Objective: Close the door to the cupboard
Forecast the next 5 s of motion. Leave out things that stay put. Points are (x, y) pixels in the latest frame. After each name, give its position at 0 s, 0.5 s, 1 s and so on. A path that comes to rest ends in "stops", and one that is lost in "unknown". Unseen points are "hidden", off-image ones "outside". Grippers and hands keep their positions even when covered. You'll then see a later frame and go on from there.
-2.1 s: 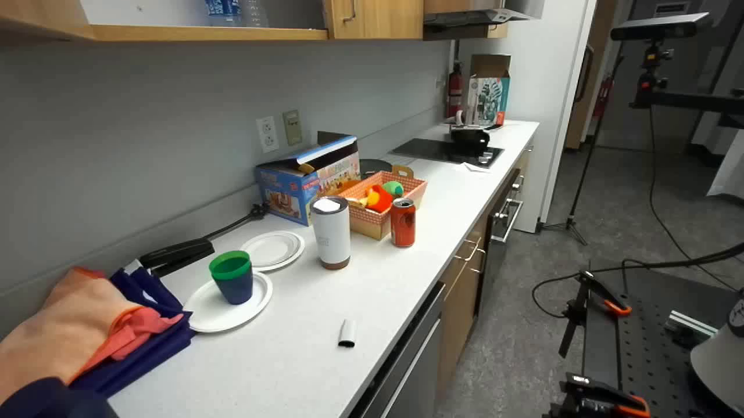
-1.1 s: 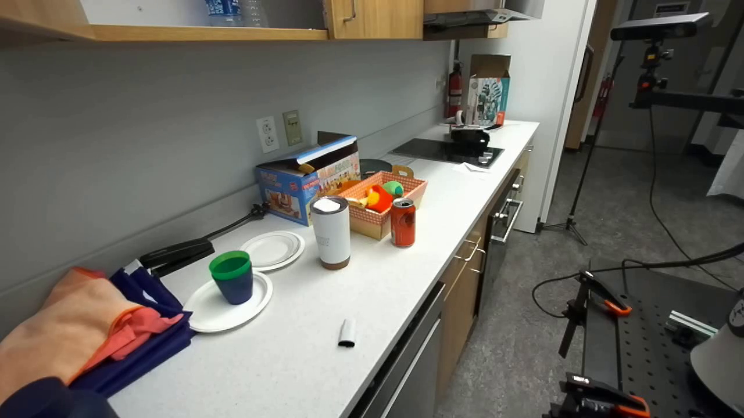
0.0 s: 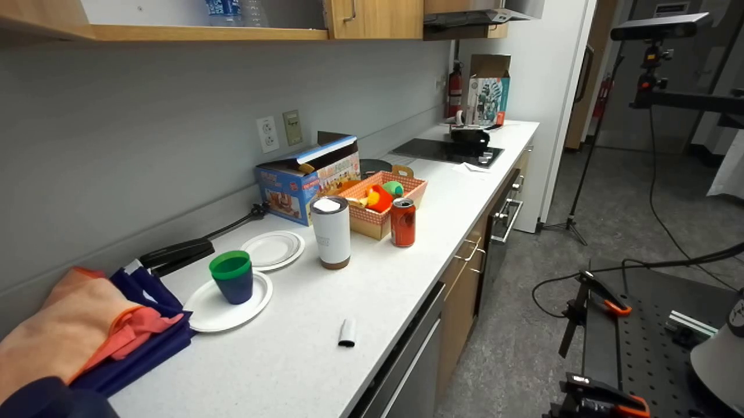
wooden cupboard door: (28, 14) (28, 14) (28, 14) (28, 14) (28, 14) (28, 14) (28, 14) (32, 14) (41, 14) (50, 14) (125, 14)

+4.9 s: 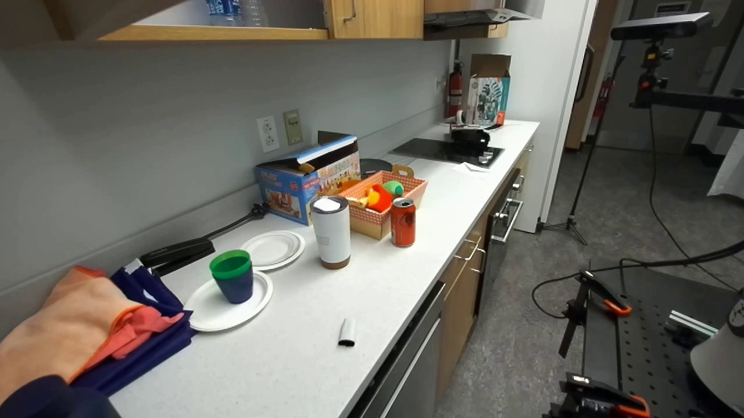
wooden cupboard door: (102, 14) (185, 14) (239, 14) (245, 15) (249, 15) (254, 15) (255, 15) (253, 16) (251, 16) (248, 16) (245, 16)

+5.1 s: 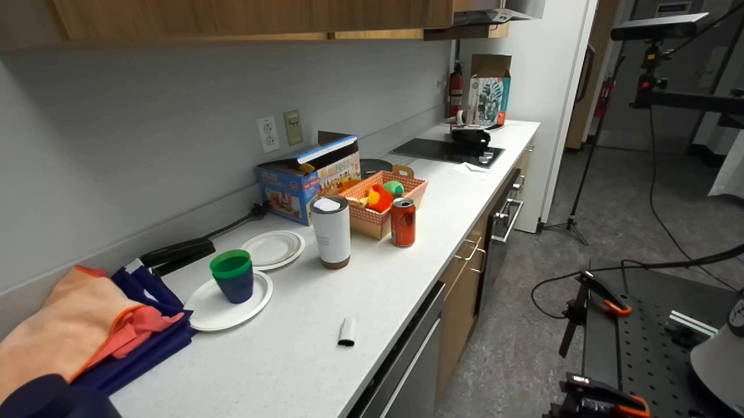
wooden cupboard door: (244, 16) (244, 16) (245, 16) (238, 17) (221, 17) (204, 19) (193, 19) stops

